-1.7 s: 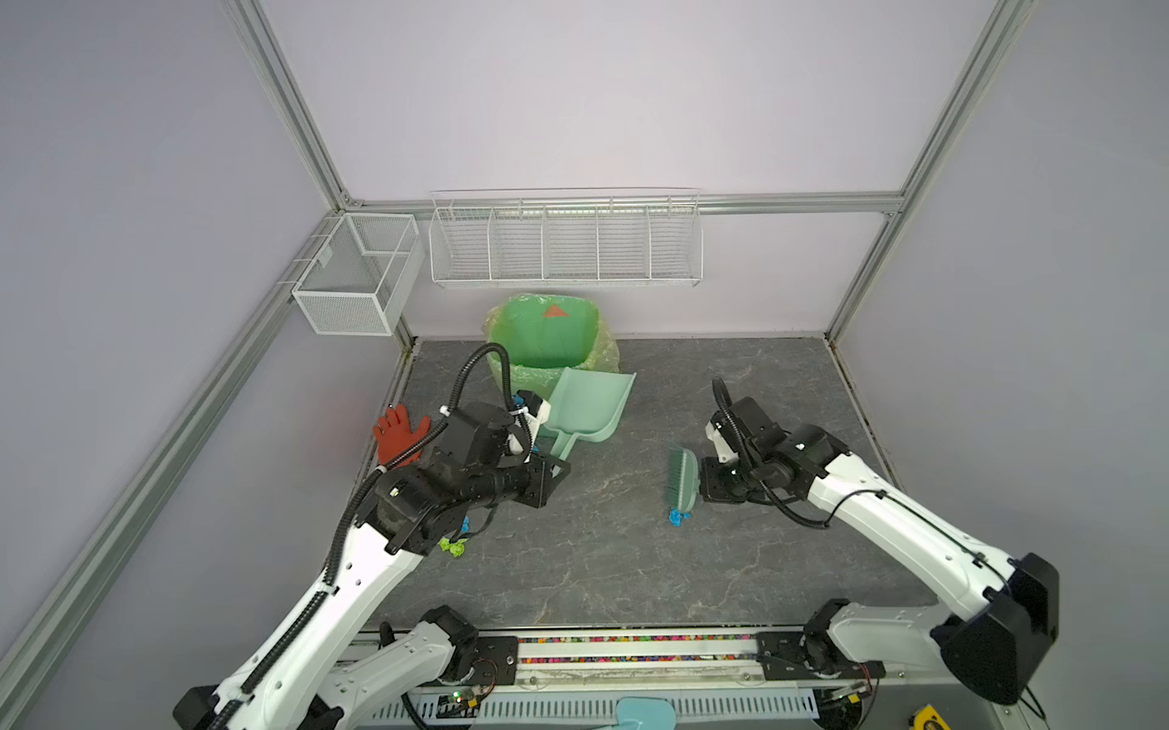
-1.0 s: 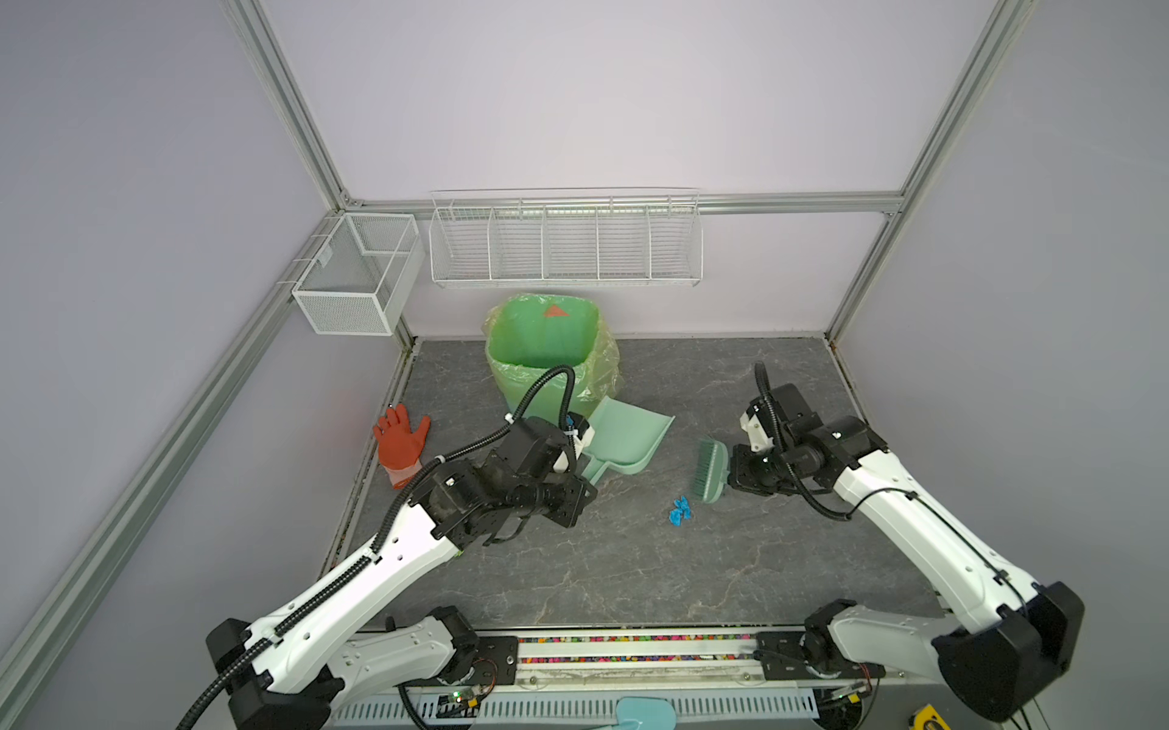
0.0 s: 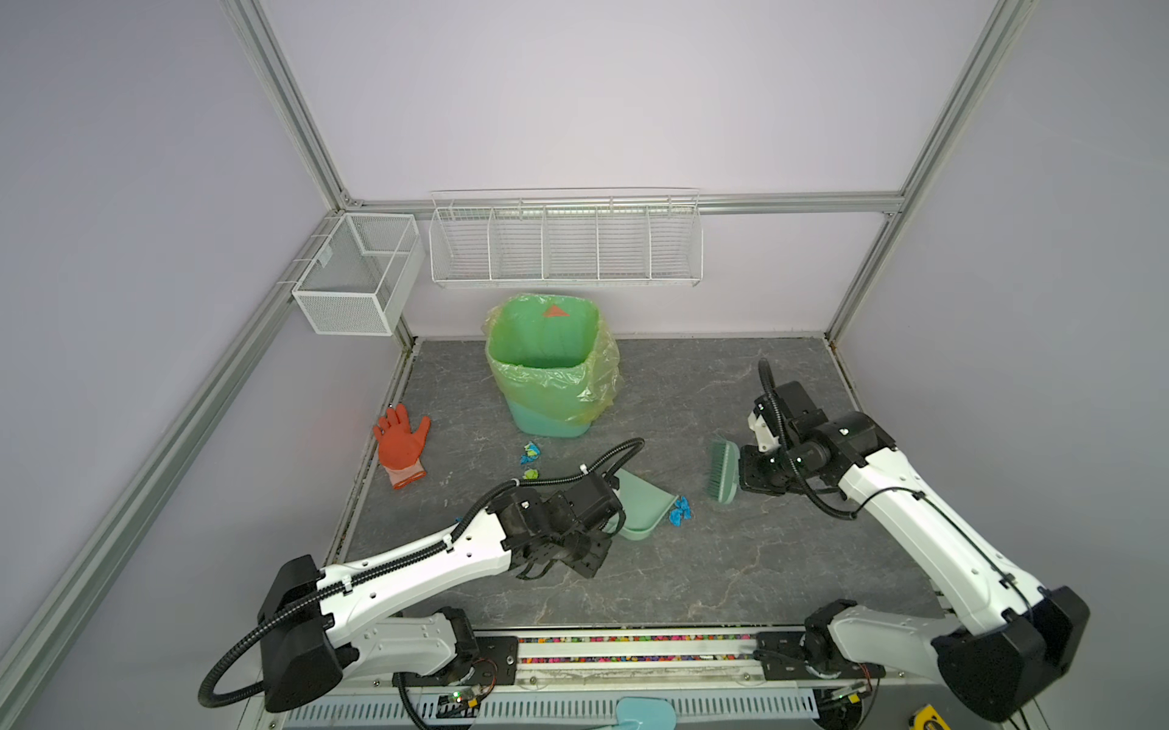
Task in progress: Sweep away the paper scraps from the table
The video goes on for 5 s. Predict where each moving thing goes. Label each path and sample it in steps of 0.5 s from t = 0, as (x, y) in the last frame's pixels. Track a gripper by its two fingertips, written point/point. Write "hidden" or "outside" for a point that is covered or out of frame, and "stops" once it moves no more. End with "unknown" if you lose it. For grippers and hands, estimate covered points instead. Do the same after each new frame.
green dustpan: (637, 506) (648, 536) (655, 550) (659, 551) (659, 539) (659, 537) (659, 537) (661, 529) (670, 503) (687, 466) (697, 428)
green hand brush: (727, 471) (724, 471) (716, 474) (696, 481) (698, 485) (682, 493) (680, 492) (709, 468) (727, 456) (736, 462) (742, 466)
blue paper scraps: (680, 511) (680, 511) (679, 512) (674, 518) (666, 527) (657, 533) (650, 539) (652, 535) (662, 514) (678, 477) (687, 441)
left gripper: (605, 526)/(614, 535) (615, 550)/(623, 559) (622, 561)/(629, 570) (626, 562)/(634, 571) (625, 553)/(632, 562) (625, 551)/(632, 560) (625, 551)/(632, 560) (628, 545)/(635, 554) (635, 523)/(642, 532) (649, 492)/(658, 501) (658, 458)/(668, 466)
right gripper: (740, 471)/(740, 482) (735, 468)/(735, 479) (726, 470)/(726, 481) (709, 477)/(709, 488) (718, 487)/(718, 498) (698, 491)/(699, 502) (689, 491)/(691, 502) (720, 477)/(719, 488) (736, 466)/(734, 477) (743, 470)/(741, 481) (748, 474)/(746, 485)

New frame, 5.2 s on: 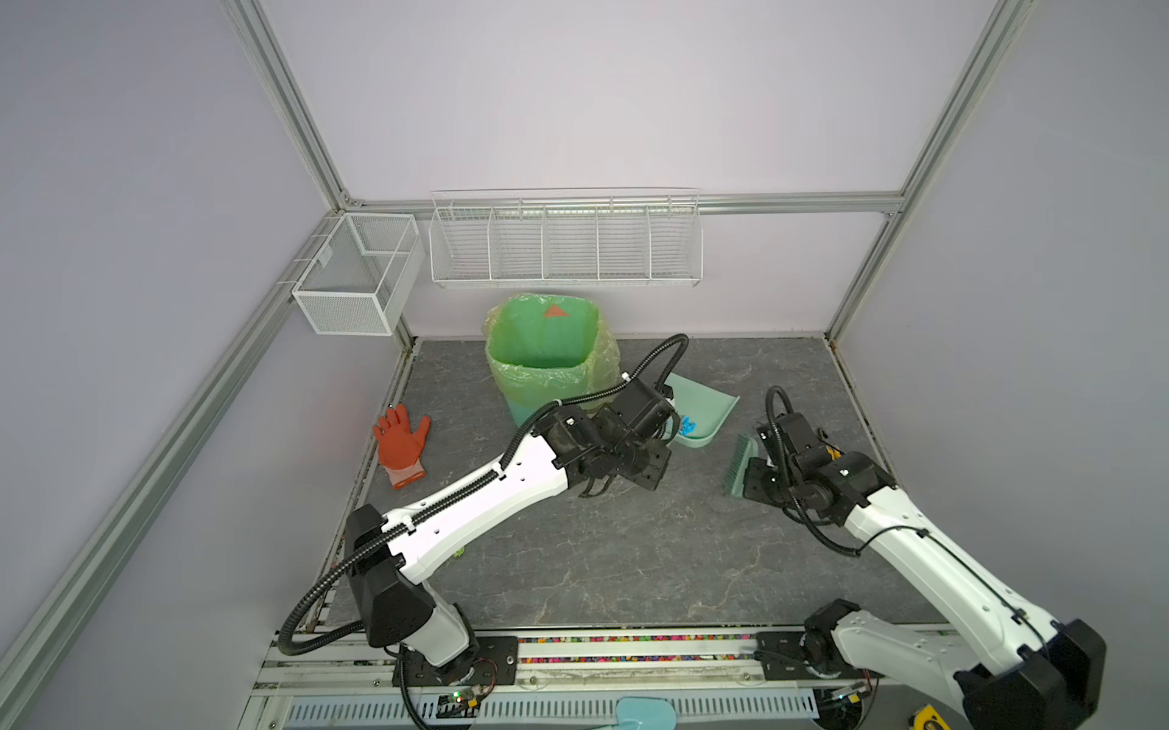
green dustpan: (696, 412) (681, 350) (637, 325) (583, 320) (570, 318) (568, 315) (561, 304) (557, 301) (554, 308) (537, 325) (533, 343)
green hand brush: (743, 467) (740, 464) (734, 465) (734, 464) (733, 466) (730, 467) (729, 467) (732, 463) (728, 462) (709, 466) (667, 460)
blue paper scraps: (687, 427) (670, 367) (632, 339) (570, 335) (556, 337) hidden hidden hidden hidden hidden hidden
left gripper: (658, 443)/(669, 451) (648, 387)/(659, 394) (612, 361)/(623, 367) (569, 358)/(579, 365) (558, 353)/(567, 362) (564, 348)/(568, 357) (563, 339)/(567, 350) (561, 341)/(563, 351) (553, 351)/(557, 361) (536, 374)/(541, 384) (526, 399)/(536, 406)
right gripper: (749, 474)/(747, 485) (747, 471)/(745, 482) (743, 471)/(742, 482) (743, 471)/(742, 482) (743, 474)/(740, 485) (742, 474)/(738, 485) (742, 474)/(738, 485) (746, 474)/(742, 485) (744, 474)/(740, 485) (729, 477)/(725, 488) (687, 469)/(684, 479)

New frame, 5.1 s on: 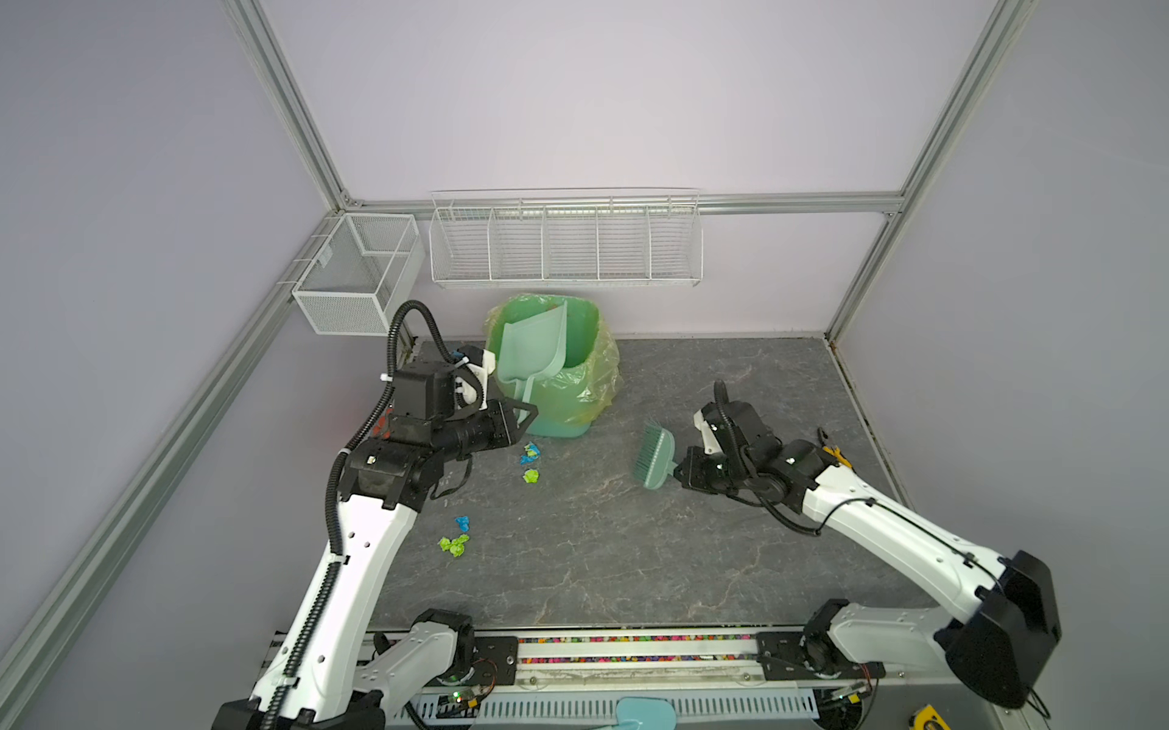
green dustpan: (533, 347) (530, 405) (524, 412) (521, 412) (521, 412) (534, 418) (567, 429) (596, 442) (608, 458) (609, 476) (614, 492)
green hand brush: (658, 458) (605, 456) (557, 465) (530, 469) (545, 467) (571, 471) (630, 479) (679, 473) (701, 459) stops
blue-green paper scrap: (532, 453) (532, 453) (532, 453) hidden hidden hidden hidden hidden (672, 474) stops
small lime paper scrap: (532, 476) (532, 476) (532, 476) hidden hidden hidden hidden (663, 498) stops
left gripper: (524, 403)/(535, 411) (515, 456)/(526, 462) (508, 460)/(519, 465) (506, 460)/(519, 465) (506, 460)/(519, 465) (517, 465)/(529, 470) (541, 474)/(553, 480) (565, 485)/(577, 492) (576, 495)/(587, 502) (576, 508)/(587, 515) (581, 519)/(591, 527)
right gripper: (678, 467)/(674, 476) (625, 462)/(623, 471) (581, 467)/(579, 476) (546, 467)/(546, 476) (562, 466)/(562, 475) (593, 472)/(592, 481) (653, 485)/(650, 494) (700, 483)/(696, 492) (721, 470)/(717, 480) (722, 460)/(720, 471) (714, 451)/(713, 462)

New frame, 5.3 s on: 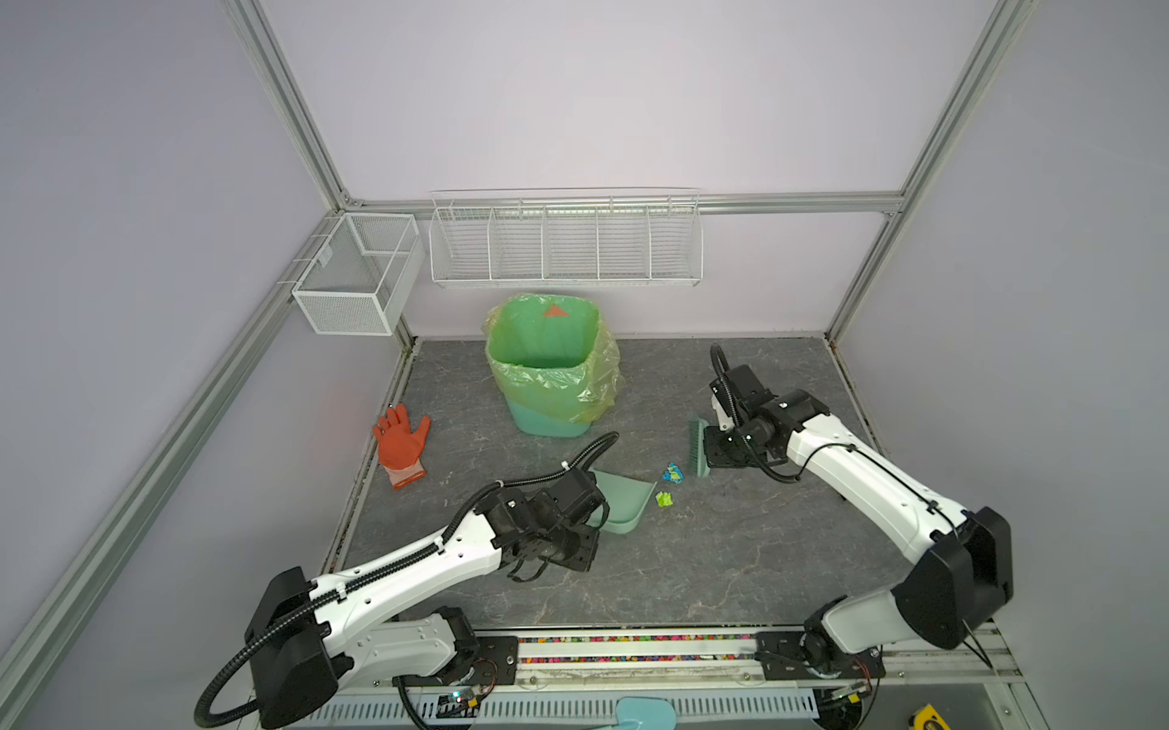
green dustpan: (619, 502) (625, 518) (636, 529) (642, 534) (651, 536) (656, 532) (658, 522) (658, 519) (658, 516) stops
green hand brush: (700, 447) (690, 433) (690, 434) (689, 439) (685, 443) (672, 457) (661, 473) (670, 461) (663, 451) (655, 441) (669, 457)
left gripper: (586, 526)/(595, 535) (592, 540)/(601, 549) (603, 546)/(612, 555) (611, 549)/(620, 558) (620, 551)/(627, 560) (626, 546)/(635, 555) (628, 540)/(637, 547) (628, 538)/(637, 545) stops
right gripper: (707, 445)/(707, 456) (696, 427)/(698, 438) (692, 427)/(694, 438) (691, 430)/(693, 441) (689, 435)/(691, 446) (680, 450)/(682, 461) (677, 469)/(679, 480) (691, 465)/(692, 476) (685, 456)/(684, 467) (678, 447)/(677, 457) (694, 465)/(692, 476)

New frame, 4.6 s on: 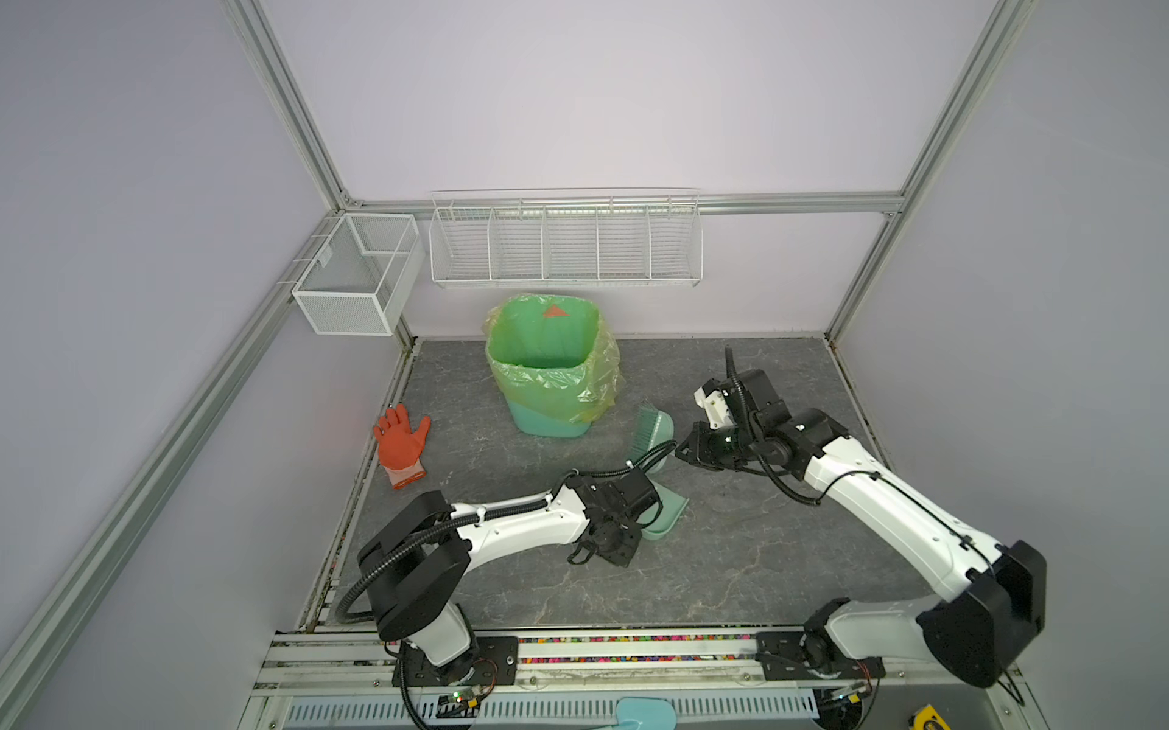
green dustpan: (658, 513) (657, 506) (656, 500) (659, 494) (659, 480) (670, 456) (683, 403) (668, 368) (621, 339) (581, 324) (567, 330)
green hand brush: (654, 440) (672, 459) (689, 478) (720, 488) (731, 479) (719, 461) stops
blue-green paper scrap: hidden hidden (650, 480) (651, 475) (650, 460) (656, 435) (666, 394) (664, 388) (621, 358) (586, 341) (556, 345)
small lime paper scrap: hidden hidden (665, 509) (669, 503) (667, 488) (677, 467) (686, 423) (673, 388) (630, 356) (595, 338) (564, 349)
left gripper: (628, 533)/(637, 540) (628, 528)/(638, 535) (628, 523)/(639, 531) (629, 519)/(640, 526) (628, 510)/(639, 518) (637, 491)/(648, 498) (649, 446)/(660, 453) (635, 413)/(648, 419) (597, 381)/(610, 387) (565, 368)/(577, 373) (558, 371)/(569, 379)
right gripper: (678, 445)/(676, 456) (697, 468)/(694, 479) (716, 490)/(713, 501) (745, 502)/(741, 511) (752, 489)/(749, 500) (736, 466)/(734, 477) stops

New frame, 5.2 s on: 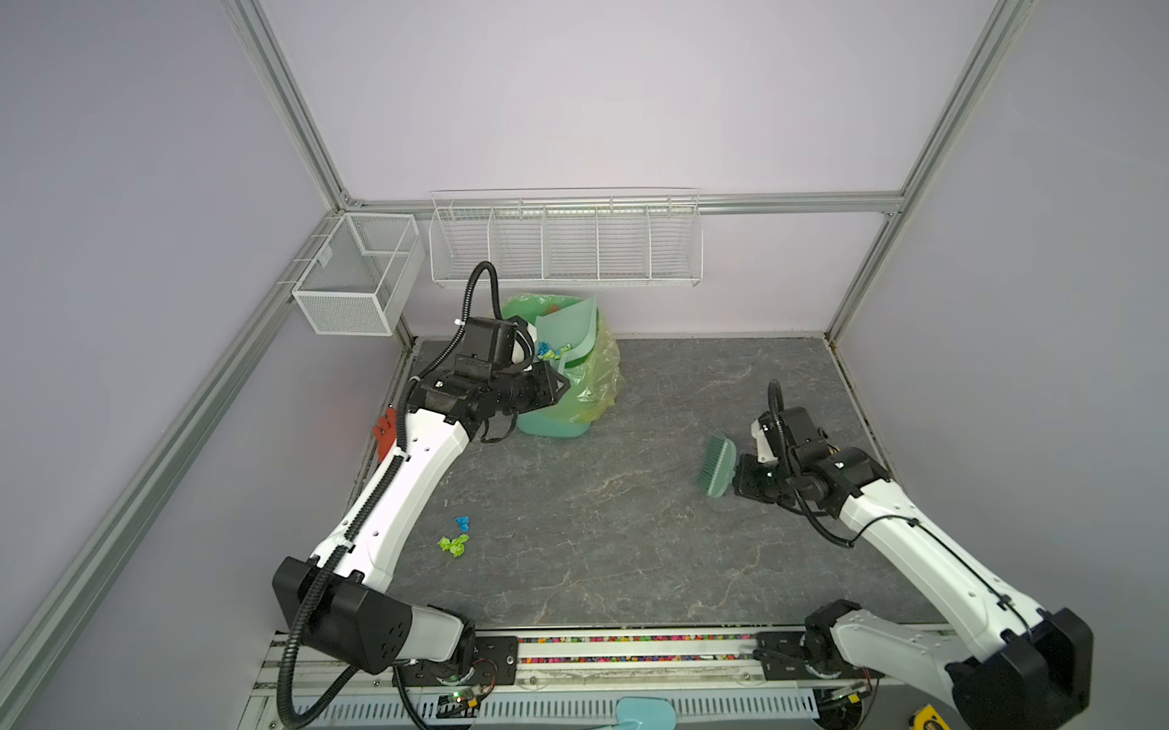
green dustpan: (564, 334) (556, 326) (550, 318) (545, 312) (544, 305) (545, 305) (537, 325) (511, 334) (491, 349) (487, 362) (485, 365)
green hand brush: (720, 467) (719, 467) (717, 466) (713, 462) (710, 461) (701, 456) (667, 459) (587, 473) (506, 485) (452, 505) (459, 522)
lime paper scrap cluster: (453, 544) (453, 544) (453, 544) (453, 544) (453, 544) (453, 544) (453, 544) (453, 544) (453, 544) (455, 544) (479, 543)
left gripper: (557, 374)/(568, 383) (553, 365)/(559, 375) (550, 355)/(554, 366) (550, 344)/(555, 355) (550, 339)/(555, 350) (547, 345)/(552, 355) (535, 368)/(541, 377) (509, 383)/(518, 391) (489, 401)/(501, 408) (483, 413)/(496, 418) (481, 416)/(494, 422)
right gripper: (738, 474)/(734, 485) (737, 474)/(733, 485) (735, 473)/(731, 484) (731, 470)/(728, 481) (728, 468)/(725, 479) (721, 464)/(717, 475) (688, 467)/(685, 478) (611, 478)/(609, 487) (533, 485)/(533, 494) (480, 500)/(481, 509) (487, 514)/(488, 523)

